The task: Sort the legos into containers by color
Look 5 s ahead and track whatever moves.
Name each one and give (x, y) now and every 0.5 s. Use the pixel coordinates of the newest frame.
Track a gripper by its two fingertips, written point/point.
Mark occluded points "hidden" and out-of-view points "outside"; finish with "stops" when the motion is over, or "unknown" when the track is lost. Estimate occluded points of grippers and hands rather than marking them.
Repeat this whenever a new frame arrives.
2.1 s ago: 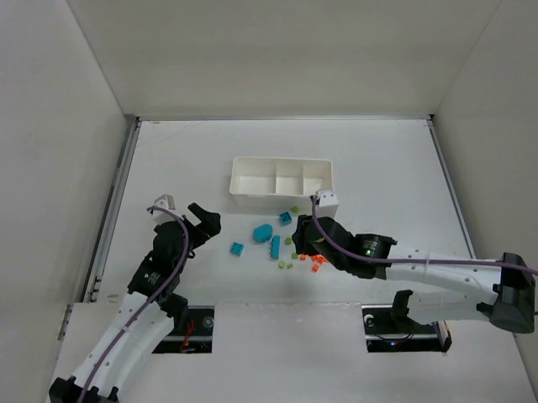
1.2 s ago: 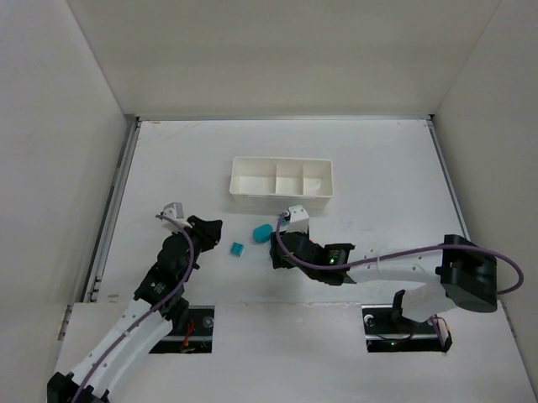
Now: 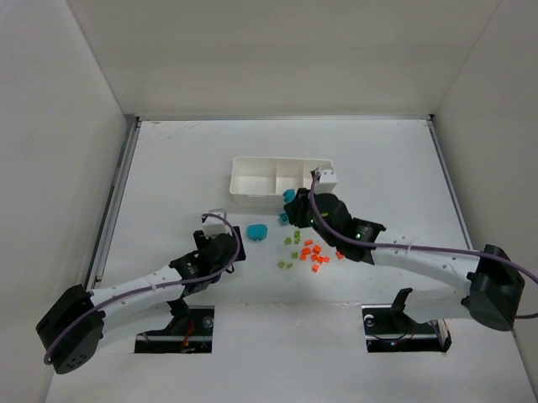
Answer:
long teal brick: (290, 197) (267, 172) hidden (259, 191) (259, 191) (257, 191) hidden hidden (257, 191) hidden hidden
robot's left gripper: (217, 244)/(240, 242) (219, 244)/(241, 242) (223, 242)/(245, 240) (226, 243)/(247, 242) (235, 243)/(245, 243) (243, 183)/(253, 182) (246, 180)/(266, 177) (228, 181)/(250, 174) (208, 208)/(229, 198) (213, 221)/(233, 214) (243, 235)/(264, 234)
robot's right gripper: (286, 205)/(292, 205) (265, 180)/(270, 179) (258, 187)/(267, 186) (261, 183)/(274, 180) (284, 211)/(298, 209) (289, 235)/(300, 233) (275, 246)/(293, 241) (249, 240)/(272, 232) (246, 232)/(262, 227) (248, 199)/(266, 194) (248, 179)/(267, 175)

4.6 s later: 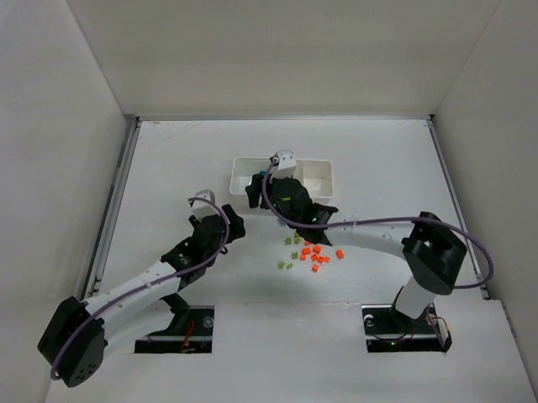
square teal brick: (285, 218) hidden hidden hidden hidden hidden hidden hidden (258, 181) stops
robot's left gripper: (221, 224)/(241, 218) (246, 234)/(267, 234) (267, 223)/(285, 223) (278, 218)/(294, 218) (281, 218)/(291, 218) (262, 196)/(273, 195) (249, 181)/(263, 178) (253, 192)/(266, 191) (263, 239)/(276, 242) (272, 254)/(284, 258) (275, 256)/(287, 261)
robot's right gripper: (249, 187)/(267, 182) (245, 177)/(266, 172) (278, 174)/(285, 173) (291, 196)/(309, 194) (296, 197)/(316, 195) (307, 203)/(323, 203) (308, 220)/(317, 219) (296, 228)/(308, 227) (296, 225)/(305, 225) (301, 216)/(303, 216) (297, 187)/(300, 187)

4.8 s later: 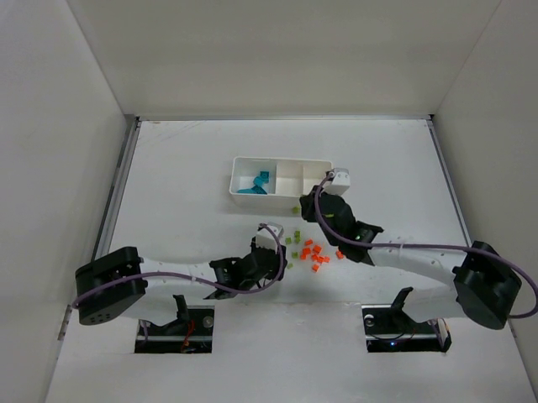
robot's left gripper: (274, 256)/(286, 261) (274, 258)/(286, 263) (275, 259)/(285, 263) (269, 238)/(274, 239) (281, 184)/(287, 184) (284, 180)/(292, 180) (275, 203)/(283, 204) (271, 246)/(283, 249) (272, 256)/(280, 259) (270, 228)/(275, 228) (286, 178)/(291, 178)
robot's right gripper: (303, 197)/(305, 197) (288, 180)/(295, 180) (290, 182)/(302, 182) (303, 226)/(306, 226) (299, 254)/(304, 252) (296, 263)/(302, 261) (292, 263)/(299, 261) (295, 259)/(302, 256) (297, 259)/(303, 257) (297, 260)/(305, 258) (296, 264)/(305, 261)

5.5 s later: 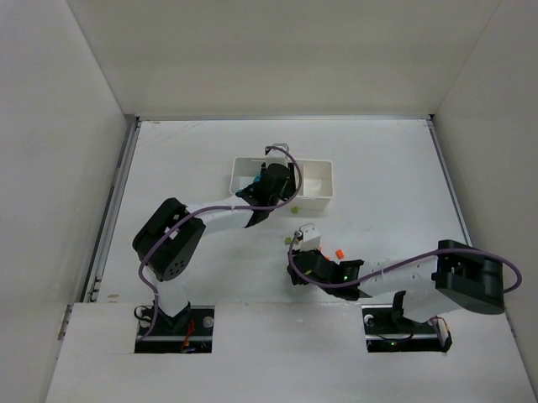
robot's left gripper: (282, 180)/(294, 180) (265, 191)/(276, 191) (257, 223)/(268, 223) (280, 244)/(291, 246) (286, 252)/(295, 255) (291, 254)/(301, 257) (294, 253)/(299, 254) (281, 199)/(287, 199) (284, 180)/(291, 180) (281, 180)/(292, 180) (262, 210)/(273, 211)
robot's right gripper: (288, 268)/(298, 264) (286, 263)/(290, 262) (288, 241)/(291, 240) (288, 189)/(290, 189) (282, 184)/(294, 182) (291, 194)/(303, 193) (302, 196)/(313, 195) (313, 222)/(317, 222) (302, 246)/(309, 245) (294, 244)/(304, 242) (295, 239)/(301, 238)

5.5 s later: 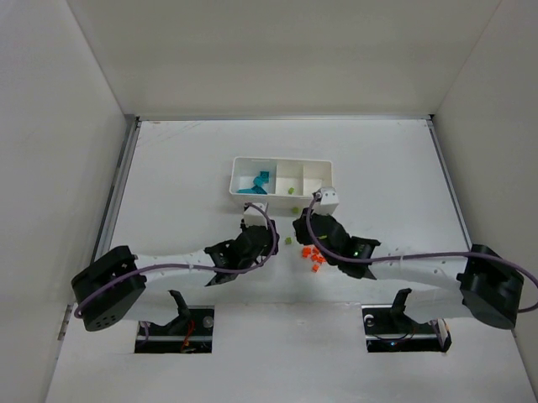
small green lego: (288, 241) (288, 241) hidden hidden hidden hidden hidden (286, 190) stops
robot's left gripper: (266, 233)/(278, 235) (275, 243)/(287, 245) (280, 243)/(293, 246) (288, 238)/(296, 240) (286, 213)/(291, 214) (288, 176)/(295, 177) (280, 182)/(292, 182) (259, 206)/(271, 206) (258, 226)/(269, 226) (272, 228)/(283, 229) (285, 223)/(296, 224)
robot's right gripper: (296, 221)/(299, 220) (290, 184)/(294, 184) (289, 184)/(300, 183) (303, 213)/(314, 212) (310, 229)/(319, 229) (305, 236)/(315, 235) (296, 236)/(307, 235) (295, 232)/(303, 231) (297, 229)/(301, 228) (298, 196)/(302, 195) (291, 183)/(301, 182)

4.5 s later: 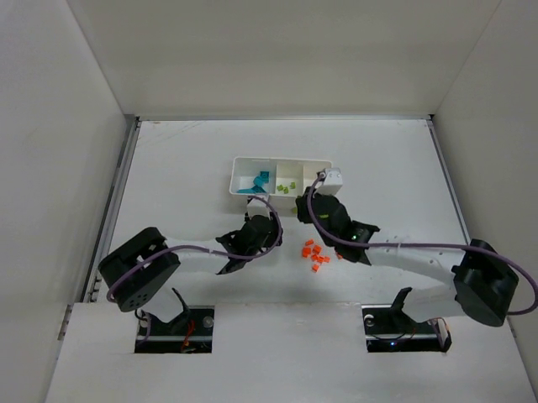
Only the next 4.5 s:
small green lego: (294, 210) (294, 210) hidden hidden hidden hidden hidden hidden (293, 188) (293, 188)
robot's left gripper: (270, 228)/(281, 229) (284, 223)/(296, 224) (289, 216)/(301, 217) (293, 212)/(304, 211) (290, 215)/(295, 215) (282, 194)/(287, 193) (282, 177)/(288, 176) (284, 187)/(297, 186) (285, 218)/(298, 220) (282, 226)/(294, 228)
robot's right gripper: (298, 199)/(301, 198) (291, 183)/(300, 182) (301, 197)/(310, 197) (316, 202)/(325, 203) (320, 202)/(329, 203) (331, 211)/(336, 212) (334, 239)/(344, 241) (334, 248)/(345, 250) (333, 249)/(344, 251) (329, 247)/(335, 249)

